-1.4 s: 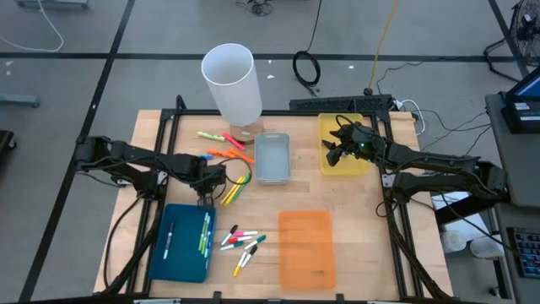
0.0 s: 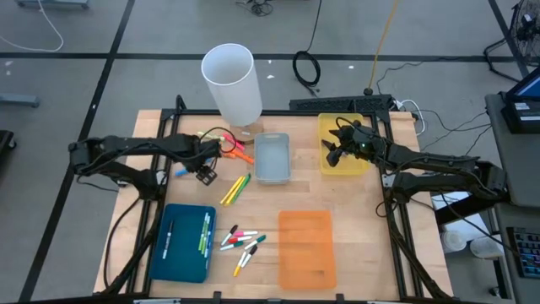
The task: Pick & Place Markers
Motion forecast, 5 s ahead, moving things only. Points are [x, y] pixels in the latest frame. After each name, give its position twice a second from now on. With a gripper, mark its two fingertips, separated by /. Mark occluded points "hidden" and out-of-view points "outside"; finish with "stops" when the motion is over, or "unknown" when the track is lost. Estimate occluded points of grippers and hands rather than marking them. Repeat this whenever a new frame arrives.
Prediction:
blue highlighter: [189, 170] [190, 173] [191, 177] [201, 176] [251, 158] [283, 161] [288, 163] [287, 163] [298, 152] [329, 137] [344, 135]
robot's left gripper: [193, 167]/[201, 174] [190, 168]/[198, 175] [193, 173]/[200, 178] [204, 173]/[206, 175] [255, 152]/[256, 155] [289, 159]/[289, 162] [291, 161]/[291, 165] [290, 162]/[290, 166] [277, 142]/[281, 160] [259, 139]/[265, 156] [259, 139]/[265, 154]
robot's right gripper: [321, 140]/[328, 132] [321, 140]/[328, 132] [321, 140]/[328, 132] [321, 140]/[328, 133] [311, 150]/[314, 141] [295, 173]/[295, 161] [281, 174]/[281, 162] [279, 169]/[279, 166] [286, 159]/[287, 157] [326, 135]/[328, 133] [340, 132]/[342, 131]

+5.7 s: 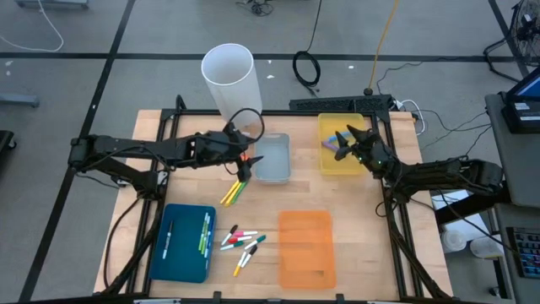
blue highlighter: hidden hidden [197, 160] [197, 160] [197, 160] [197, 160] [197, 160] [197, 160] [197, 160] [199, 166] [208, 171]
robot's left gripper: [258, 140]/[264, 156] [231, 148]/[240, 158] [203, 153]/[215, 156] [199, 157]/[212, 162] [176, 160]/[190, 163] [177, 163]/[191, 165] [179, 169]/[192, 174] [188, 160]/[198, 168] [199, 161]/[207, 170] [202, 168]/[206, 172] [207, 174]/[209, 176]
robot's right gripper: [335, 132]/[345, 127] [316, 133]/[323, 125] [314, 139]/[320, 130] [313, 142]/[318, 132] stops

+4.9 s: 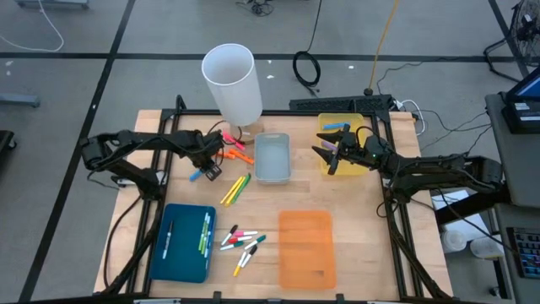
blue highlighter: [201, 171] [239, 167] [275, 155] [289, 162] [294, 162] [295, 164] [297, 169] [297, 168] [307, 159] [325, 146] [337, 136]
robot's left gripper: [205, 172]/[207, 174] [241, 169]/[242, 172] [277, 155]/[277, 159] [298, 166]/[297, 170] [294, 158]/[294, 162] [296, 163]/[295, 167] [299, 170]/[298, 173] [300, 169]/[298, 174] [278, 148]/[280, 163] [233, 146]/[243, 156] [229, 149]/[237, 157]
robot's right gripper: [312, 146]/[316, 135] [311, 146]/[316, 135] [299, 160]/[301, 148] [289, 169]/[290, 156] [290, 172]/[291, 160] [289, 174]/[289, 160] [290, 178]/[289, 168] [290, 175]/[289, 173] [296, 158]/[297, 156] [333, 139]/[335, 137] [333, 140]/[341, 135]

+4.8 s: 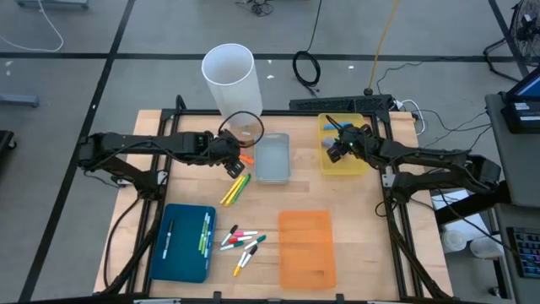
orange highlighter: hidden hidden [220, 153] [220, 153] [220, 153] [220, 153] [219, 156] [218, 159] [216, 168] [213, 179] [211, 185]
pale green highlighter: [211, 136] hidden [211, 136] [211, 136] [211, 136] [211, 136] [211, 143] [212, 151] [210, 160] hidden hidden
robot's left gripper: [229, 149]/[238, 157] [218, 151]/[225, 157] [197, 154]/[202, 156] [199, 140]/[199, 140] [192, 140]/[192, 140] [202, 127]/[203, 127] [213, 133]/[213, 133] [213, 148]/[213, 148] [208, 142]/[208, 142] [220, 167]/[221, 177] [215, 185]/[215, 194]

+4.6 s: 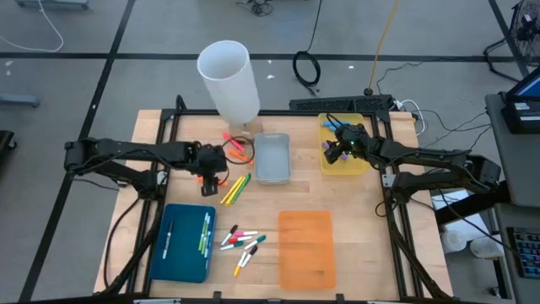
orange highlighter: [213, 181] [211, 186] [209, 190] [217, 189] [240, 179] [262, 166] [278, 163] [287, 171] [288, 178] [287, 172] [302, 156]
robot's left gripper: [219, 169]/[220, 180] [215, 187]/[215, 195] [215, 192]/[215, 200] [212, 195]/[212, 198] [237, 178]/[237, 181] [266, 160]/[266, 164] [287, 164]/[286, 168] [291, 169]/[290, 173] [291, 179]/[289, 182] [291, 169]/[290, 179] [278, 153]/[280, 168]
robot's right gripper: [326, 141]/[333, 135] [326, 141]/[333, 135] [326, 141]/[333, 136] [325, 142]/[333, 136] [325, 142]/[333, 136] [310, 149]/[315, 141] [290, 174]/[291, 162] [284, 181]/[284, 169] [282, 183]/[281, 176] [281, 178]/[281, 176] [298, 156]/[299, 154]

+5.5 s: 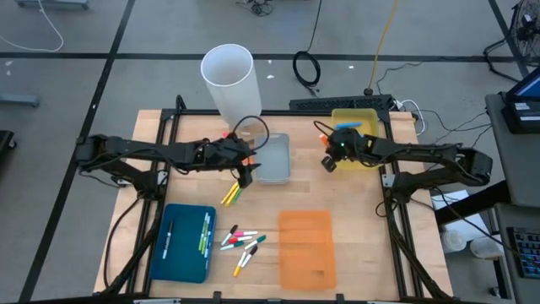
orange highlighter: [327, 143] [334, 136] [339, 137] [340, 146] [342, 148] [344, 150] stops
pale green highlighter: hidden hidden hidden hidden hidden hidden hidden hidden [203, 159] [183, 171] [171, 178]
robot's left gripper: [257, 153]/[261, 164] [257, 155]/[260, 164] [253, 155]/[257, 165] [252, 156]/[256, 166] [241, 160]/[246, 170] [207, 160]/[217, 165] [203, 153]/[213, 158] [205, 152]/[211, 161] [208, 157]/[211, 167] [204, 161]/[210, 170] [174, 174]/[186, 178]
robot's right gripper: [327, 149]/[329, 147] [323, 139]/[325, 137] [346, 141]/[348, 139] [339, 151]/[341, 150] [334, 149]/[342, 143] [335, 141]/[343, 134] [330, 143]/[337, 137] stops

